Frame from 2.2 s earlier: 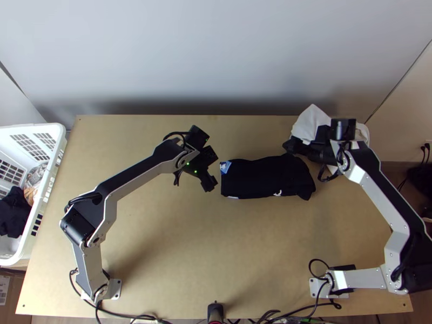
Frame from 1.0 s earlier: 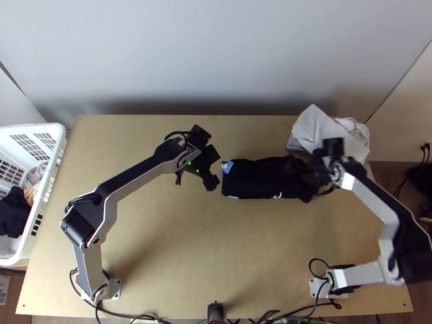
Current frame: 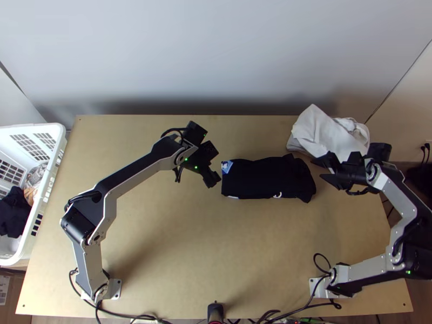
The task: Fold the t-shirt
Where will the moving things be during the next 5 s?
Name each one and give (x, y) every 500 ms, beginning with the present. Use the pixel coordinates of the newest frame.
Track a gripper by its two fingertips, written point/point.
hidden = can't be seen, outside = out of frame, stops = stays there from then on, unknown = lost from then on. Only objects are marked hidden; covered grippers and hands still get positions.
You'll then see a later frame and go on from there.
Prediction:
black t-shirt: (268, 178) (268, 178) (268, 178) (268, 178) (262, 179) (250, 178) (250, 178) (257, 173) (259, 149) (260, 125) (262, 101)
robot's right gripper: (309, 160)/(319, 175) (309, 165)/(316, 180) (308, 164)/(310, 177) (306, 172)/(312, 183) (290, 183)/(296, 194) (278, 181)/(284, 191) (283, 187)/(284, 188) (289, 180)/(290, 180) (273, 153)/(275, 152) (265, 126)/(267, 125) (273, 95)/(275, 95)

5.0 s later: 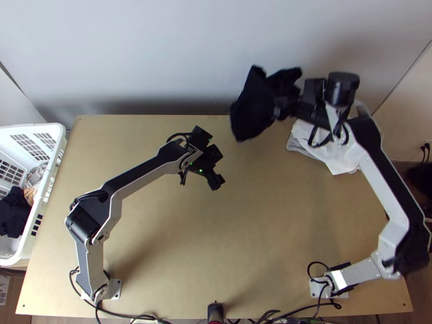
black t-shirt: (262, 101) (300, 83) (321, 94) (328, 111) (333, 125) (336, 133) (338, 135) (337, 134) (336, 133) (337, 132) (338, 130)
robot's left gripper: (214, 167)/(224, 184) (213, 167)/(223, 184) (211, 165)/(221, 182) (210, 163)/(220, 181) (210, 162)/(221, 179) (208, 160)/(219, 178) (207, 160)/(217, 178) (206, 160)/(217, 178) (205, 161)/(215, 178) (202, 161)/(213, 178) (195, 162)/(206, 179)
robot's right gripper: (273, 95)/(275, 95) (311, 74)/(314, 75) (332, 87)/(334, 88) (352, 114)/(354, 115) (359, 143)/(361, 144) (360, 160)/(362, 161) (356, 154)/(376, 164) (362, 125)/(387, 134) (326, 122)/(347, 129) (314, 120)/(331, 128) (313, 128)/(330, 134)

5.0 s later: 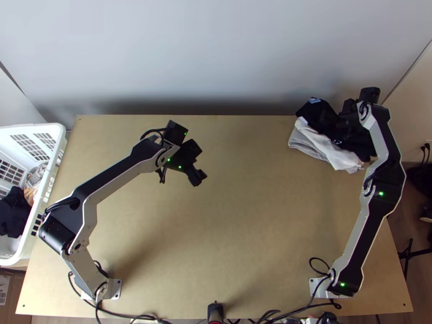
robot's left gripper: (195, 162)/(206, 179) (194, 160)/(205, 178) (194, 158)/(206, 175) (194, 157)/(205, 175) (194, 155)/(206, 173) (193, 158)/(205, 175) (182, 156)/(195, 173) (174, 154)/(188, 171) (149, 159)/(169, 175) (109, 167)/(134, 179) (91, 179)/(119, 187)
robot's right gripper: (313, 128)/(330, 134) (320, 124)/(338, 130) (335, 104)/(355, 111) (336, 127)/(356, 134) (340, 135)/(360, 143) (354, 117)/(378, 124) (341, 142)/(362, 150) (343, 121)/(367, 125) (299, 146)/(325, 141) (304, 168)/(331, 163) (314, 183)/(343, 178)

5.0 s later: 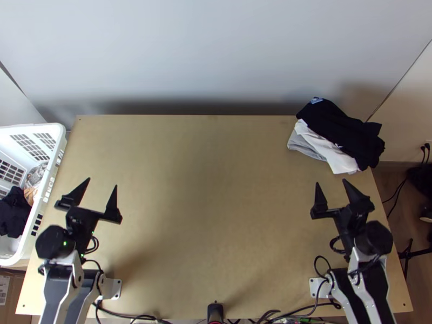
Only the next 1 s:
robot's left gripper: (91, 179)/(119, 187) (95, 191)/(122, 199) (110, 199)/(133, 212)
robot's right gripper: (314, 183)/(343, 178) (316, 194)/(344, 191) (309, 201)/(336, 197)

